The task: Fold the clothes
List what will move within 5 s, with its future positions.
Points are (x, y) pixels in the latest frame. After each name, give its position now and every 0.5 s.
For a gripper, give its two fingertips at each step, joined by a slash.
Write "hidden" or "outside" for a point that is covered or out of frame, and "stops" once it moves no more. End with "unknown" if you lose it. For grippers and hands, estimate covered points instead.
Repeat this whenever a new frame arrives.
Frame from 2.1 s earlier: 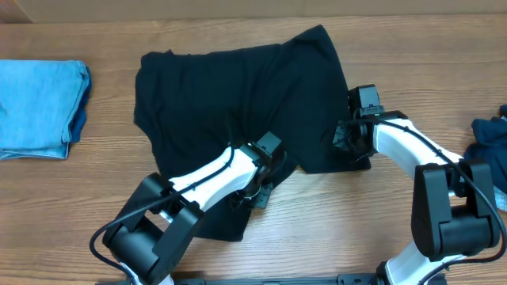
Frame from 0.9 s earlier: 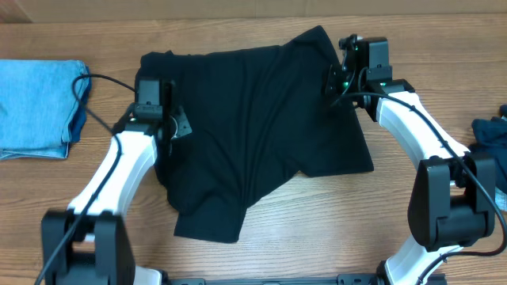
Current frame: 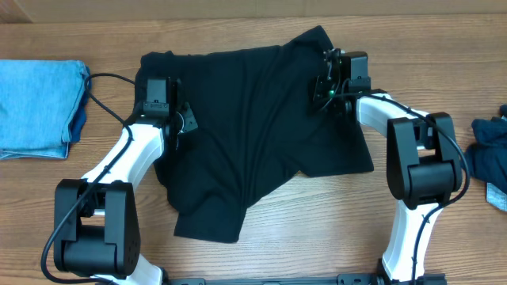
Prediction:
black t-shirt: (245, 123) (264, 119) (284, 117) (292, 116) (287, 116) (283, 116) (278, 116) (275, 116) stops
robot's left gripper: (179, 121)/(188, 117) (179, 123)/(188, 120) (177, 118)/(190, 113) (183, 116)/(195, 112) (206, 114)/(210, 113) (186, 110)/(189, 109) (143, 70)/(148, 68) (187, 96)/(191, 96) (200, 125)/(205, 125) (180, 103)/(185, 102) (159, 76)/(164, 74)
robot's right gripper: (311, 86)/(311, 86) (335, 85)/(335, 85) (377, 88)/(380, 90) (348, 73)/(367, 80) (336, 80)/(355, 87) (336, 82)/(354, 89) (336, 85)/(354, 93) (335, 94)/(355, 102) stops

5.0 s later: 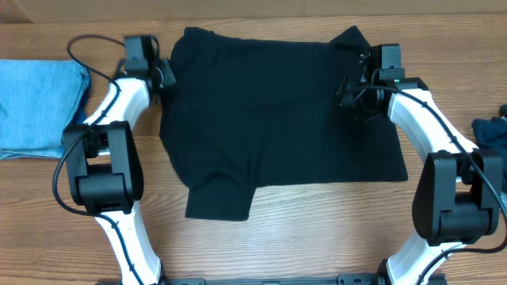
black t-shirt: (273, 116) (273, 116) (273, 116) (264, 114) (251, 112) (242, 110) stops
robot's left gripper: (157, 72)/(162, 70) (177, 91)/(185, 90) (205, 131)/(215, 129) (198, 126)/(209, 123) (162, 102)/(175, 98) (150, 73)/(170, 68) (171, 102)/(183, 101) (164, 100)/(186, 102) (128, 126)/(152, 125) (103, 126)/(157, 125) (109, 123)/(161, 122)
robot's right gripper: (335, 93)/(355, 102) (335, 94)/(355, 103) (334, 94)/(356, 103) (334, 94)/(357, 103) (332, 93)/(358, 103) (330, 99)/(356, 109) (324, 128)/(338, 134) (313, 136)/(334, 144) (330, 140)/(359, 150) (328, 181)/(356, 197) (326, 184)/(348, 202)

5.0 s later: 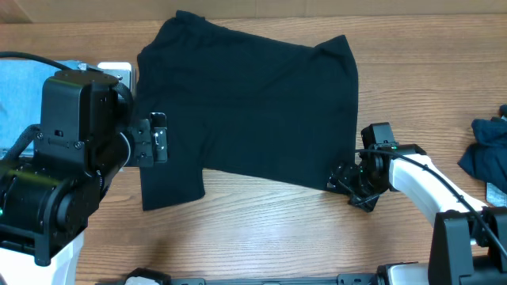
black t-shirt: (242, 110) (242, 110) (244, 112) (264, 121) (273, 125) stops
robot's left gripper: (109, 123)/(161, 122) (115, 121)/(166, 121) (115, 121)/(166, 121) (114, 120)/(167, 120) (112, 117)/(170, 117) (104, 114)/(165, 113) (146, 146)/(192, 147) (171, 203)/(210, 198) (203, 209)/(238, 219) (214, 201)/(247, 216) (216, 217)/(250, 233)
robot's right gripper: (326, 184)/(348, 202) (341, 184)/(348, 191) (352, 194)/(352, 194) (381, 201)/(381, 201) (400, 188)/(403, 193) (391, 163)/(407, 182) (383, 154)/(399, 174) (381, 154)/(400, 174) stops

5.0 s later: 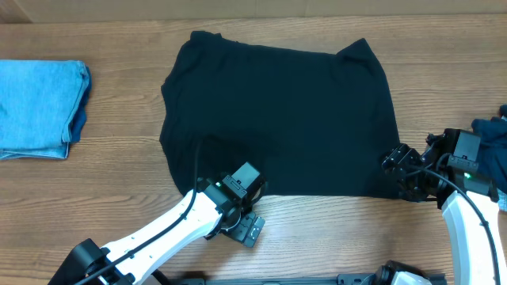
robot's left gripper: (216, 217)/(250, 233) (208, 229)/(243, 235) (196, 238)/(236, 235) (185, 219)/(221, 203) (189, 230)/(222, 215) (181, 233)/(216, 215) (179, 231)/(211, 210) (191, 230)/(206, 219) (199, 228)/(202, 227) (195, 199)/(199, 197) (193, 192)/(198, 188)
robot's right gripper: (379, 157)/(398, 178) (379, 158)/(398, 179) (379, 159)/(398, 180) (377, 159)/(396, 180) (377, 159)/(396, 180) (377, 159)/(396, 180) (377, 159)/(396, 180) (377, 159)/(396, 180) (377, 159)/(396, 179) (378, 159)/(398, 178) (379, 173)/(402, 201)

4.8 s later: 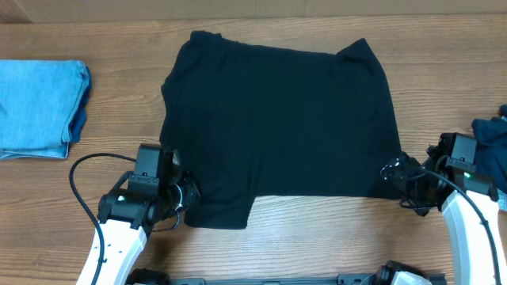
robot's left gripper: (193, 191)/(198, 188) (181, 214)/(203, 200) (176, 229)/(200, 210) (178, 219)/(201, 203) (193, 215)/(202, 210) (199, 214)/(202, 211) (200, 189)/(201, 188) (178, 217)/(203, 201) (181, 225)/(200, 211) (188, 221)/(199, 213) (198, 216)/(199, 216)
robot's right gripper: (381, 169)/(405, 196) (378, 173)/(399, 200) (377, 173)/(399, 200) (375, 173)/(398, 199) (375, 173)/(397, 199) (375, 173)/(397, 199) (379, 171)/(401, 200) (387, 176)/(407, 207) stops

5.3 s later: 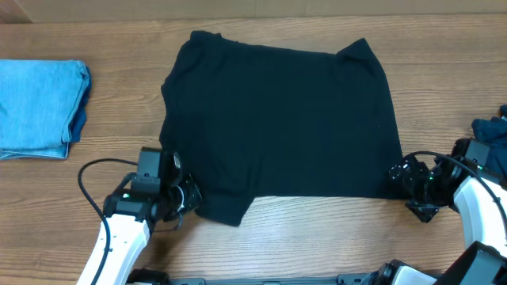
black t-shirt: (275, 126) (275, 126) (275, 126) (275, 124) (276, 118) (275, 113) (275, 111) (274, 108) stops
robot's left gripper: (200, 193)/(200, 193) (200, 193)/(200, 192) (200, 193)/(200, 192) (200, 192)/(200, 192) (198, 164)/(198, 164) (188, 159)/(188, 159) (184, 147)/(184, 147) (189, 148)/(189, 148) (185, 139)/(185, 139) (183, 137)/(185, 136) (170, 119)/(185, 114)
robot's right gripper: (386, 172)/(407, 205) (392, 177)/(406, 208) (384, 188)/(388, 198) (387, 189)/(387, 189) (392, 173)/(392, 173) (384, 145)/(384, 145) (385, 133)/(385, 133) (388, 121)/(388, 122) (380, 120)/(381, 122) (381, 120)/(383, 123) (379, 125)/(381, 128)

